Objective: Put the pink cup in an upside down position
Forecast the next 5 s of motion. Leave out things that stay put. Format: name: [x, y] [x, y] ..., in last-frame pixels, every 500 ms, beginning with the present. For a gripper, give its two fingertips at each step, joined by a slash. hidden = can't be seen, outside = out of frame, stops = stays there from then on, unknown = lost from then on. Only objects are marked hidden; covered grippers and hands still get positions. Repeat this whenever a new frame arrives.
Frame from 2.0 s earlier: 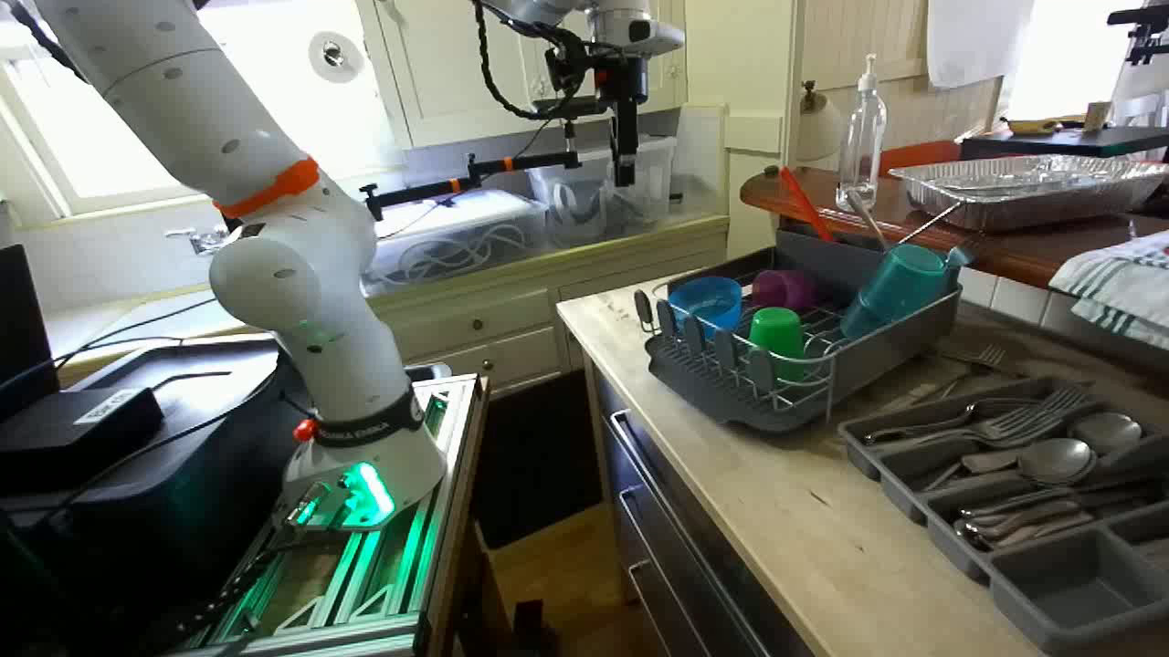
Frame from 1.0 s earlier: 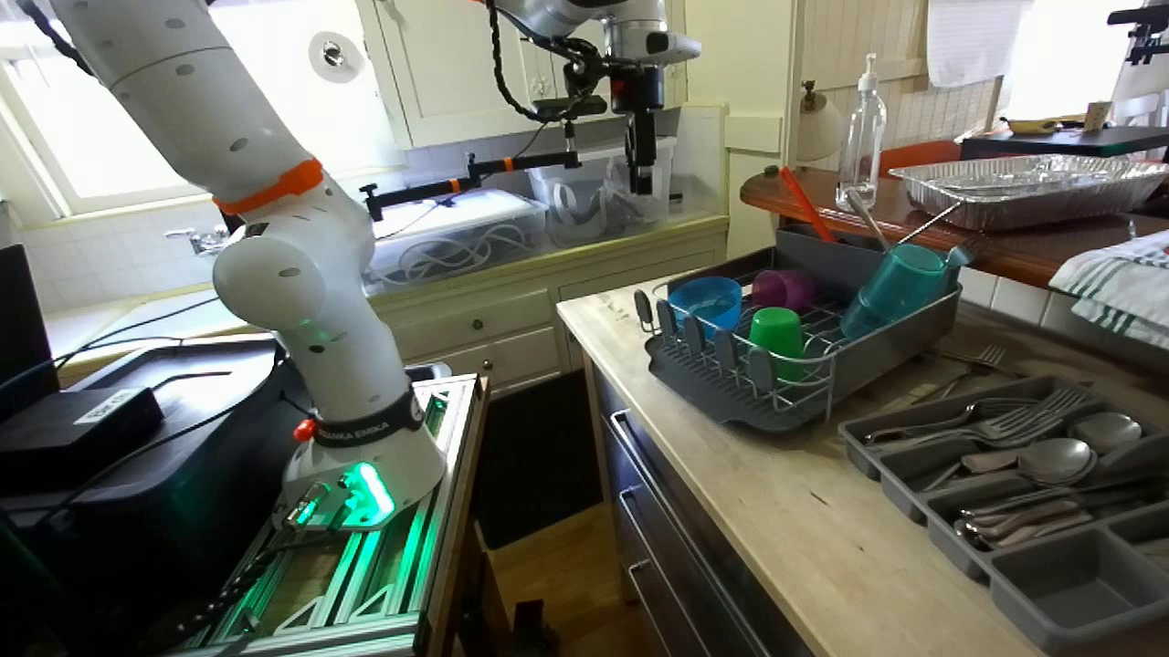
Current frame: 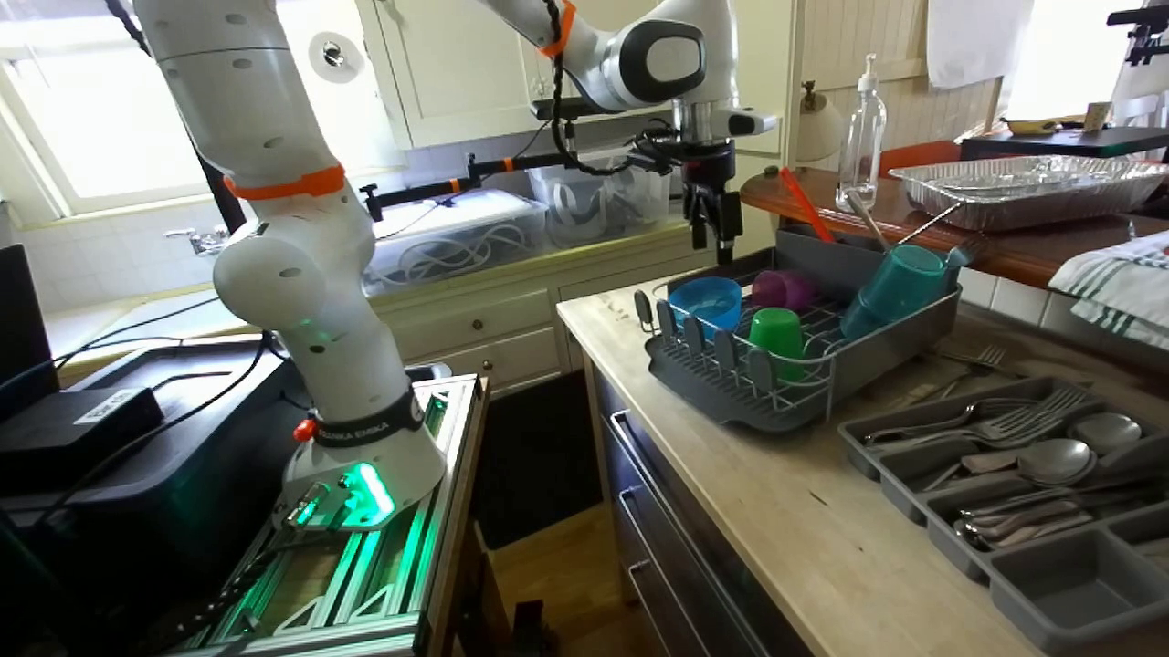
gripper: [726, 263]/[701, 250] [742, 258]/[715, 246] [771, 247]/[735, 249] [785, 249]/[747, 252] [791, 263]/[752, 257] [816, 267]/[775, 259] [818, 264]/[776, 255] [817, 278]/[776, 267] [825, 284]/[784, 275] [810, 282]/[784, 277] [810, 282]/[786, 275]

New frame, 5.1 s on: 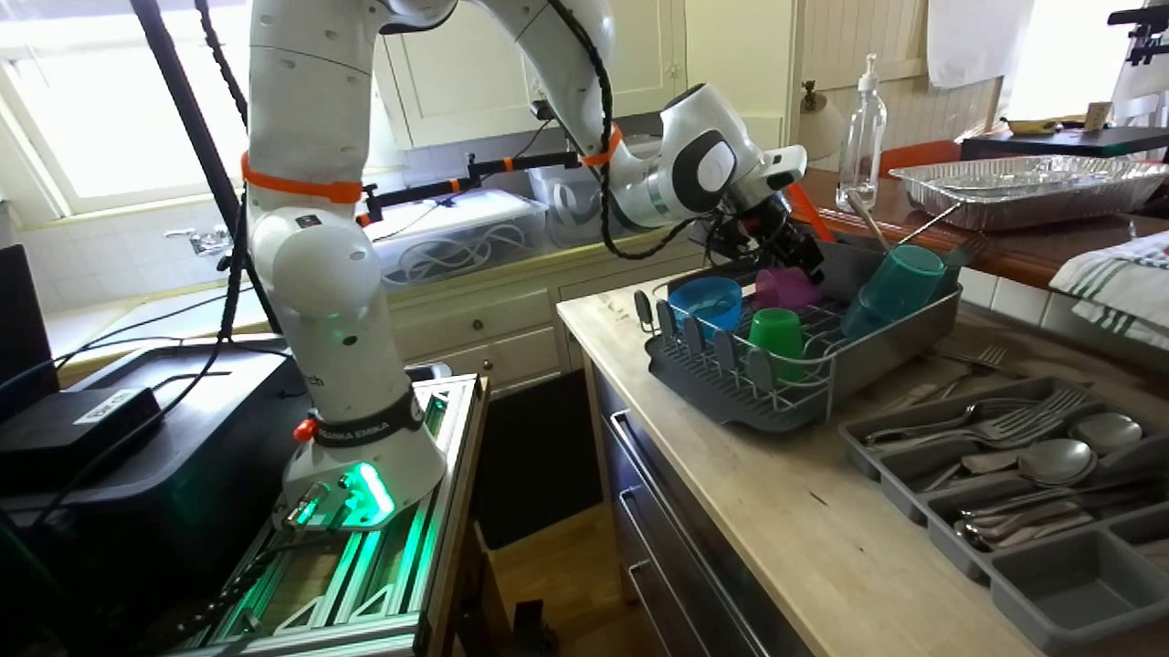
pink plastic cup: [787, 290] [804, 297] [791, 277] [752, 299] [747, 297] [774, 263] [773, 249] [770, 237] [763, 225] [753, 209] [764, 194]
gripper: [816, 280]/[794, 272] [834, 298]/[822, 283] [812, 275]/[806, 262] [769, 296]/[774, 287] [762, 290]/[776, 289] [789, 246]/[805, 257] [826, 238]/[830, 245] [821, 232]/[826, 240] [775, 204]/[789, 215] [754, 183]/[772, 200] [776, 160]/[790, 177]

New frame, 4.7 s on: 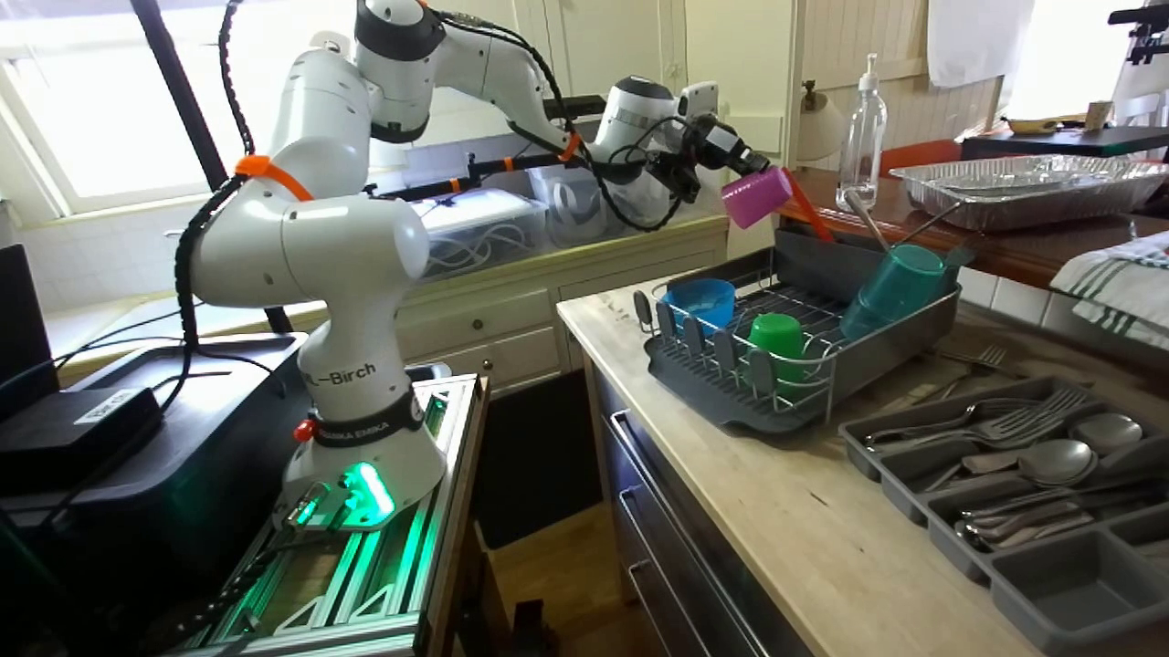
pink plastic cup: [756, 197] [770, 192] [754, 202] [747, 212] [755, 222] [749, 238] [761, 246] [771, 248] [764, 258] stops
gripper: [766, 166]/[781, 184] [780, 162]/[792, 179] [764, 169]/[779, 186] [754, 180]/[771, 193] [761, 195]/[778, 204] [750, 211]/[768, 220] [769, 219]/[789, 229] [777, 217]/[795, 226] [766, 232]/[783, 241] [773, 240]/[790, 250] [770, 226]/[785, 236]

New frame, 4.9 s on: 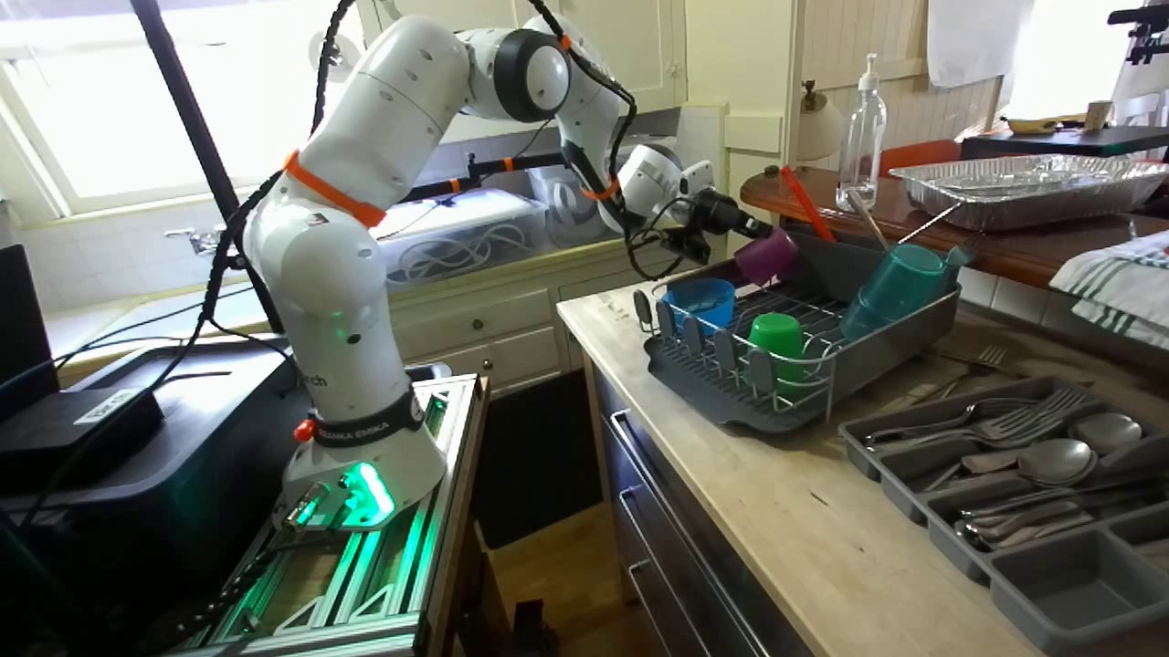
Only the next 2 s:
pink plastic cup: [767, 257] [759, 266] [751, 276] [762, 277] [765, 277]
gripper: [771, 229]/[787, 239] [766, 202]/[778, 214] [764, 205]/[775, 217] [756, 203]/[772, 222] [748, 185]/[765, 205]

